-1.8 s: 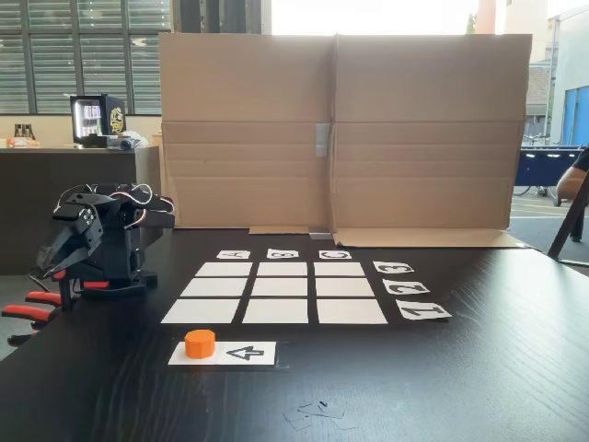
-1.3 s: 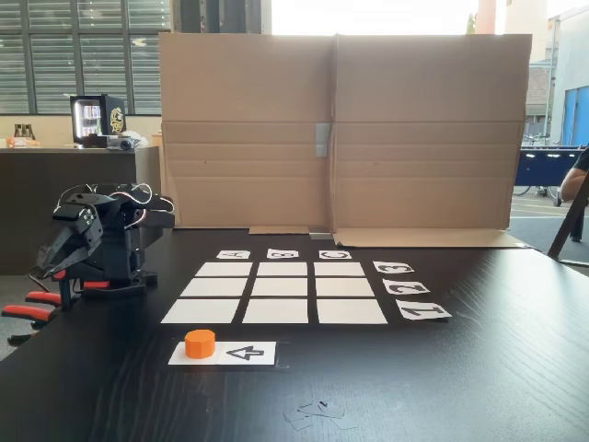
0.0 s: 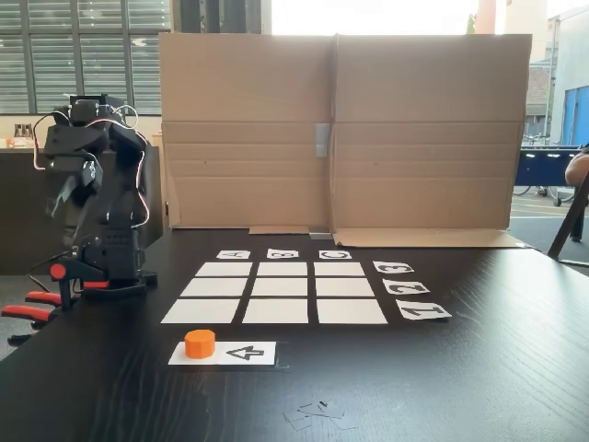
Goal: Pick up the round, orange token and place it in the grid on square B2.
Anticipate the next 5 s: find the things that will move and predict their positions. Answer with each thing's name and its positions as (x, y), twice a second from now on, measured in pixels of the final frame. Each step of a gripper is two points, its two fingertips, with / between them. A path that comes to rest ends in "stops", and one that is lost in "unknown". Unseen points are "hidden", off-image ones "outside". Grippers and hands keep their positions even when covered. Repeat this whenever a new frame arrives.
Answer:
orange round token: (200, 343) (200, 343) (200, 343) (200, 343) (200, 343) (200, 343) (200, 343) (192, 342) (192, 326) (190, 288) (216, 226)
black robot gripper: (67, 244)/(51, 217) (99, 254)/(98, 243) (125, 277)/(124, 272) (147, 294)/(163, 284) (169, 310)/(202, 295) (186, 328)/(229, 313) (191, 336)/(235, 320) (193, 338)/(207, 348) (191, 322)/(207, 331) (187, 283)/(205, 290) (204, 225)/(232, 223)

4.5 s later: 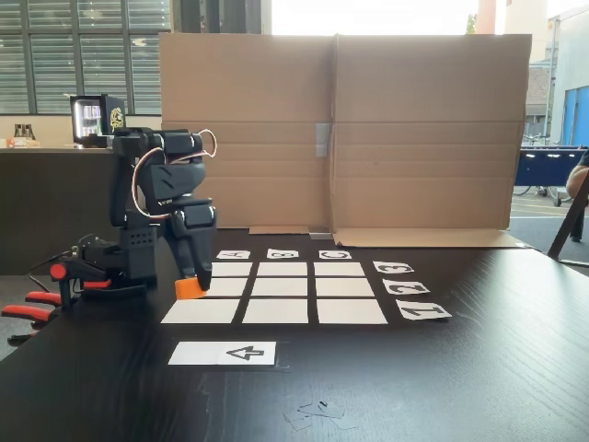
orange round token: (190, 288) (216, 226) (248, 192) (254, 219) (259, 246) (265, 261) (272, 274) (275, 279) stops
black robot gripper: (187, 283)/(205, 290) (204, 225)/(232, 223) (238, 202)/(262, 188) (243, 225)/(267, 216) (248, 248)/(271, 245) (254, 262)/(277, 261) (261, 274)/(284, 274) (260, 274)/(288, 267) (255, 266)/(290, 247) (250, 259)/(292, 228) (194, 264)/(221, 242)

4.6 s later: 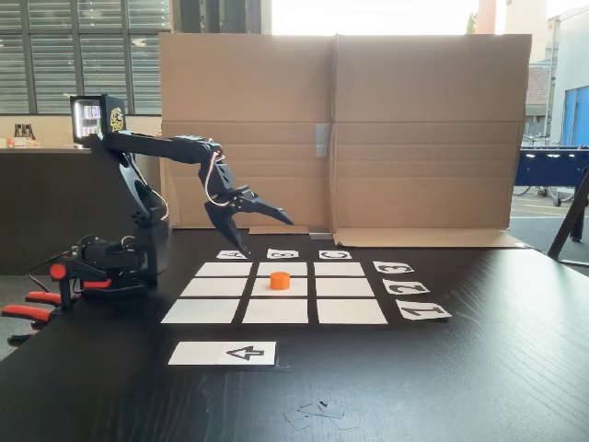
black robot gripper: (248, 257)/(293, 224) (180, 266)/(204, 247) (111, 274)/(114, 270) (89, 281)/(88, 278) stops

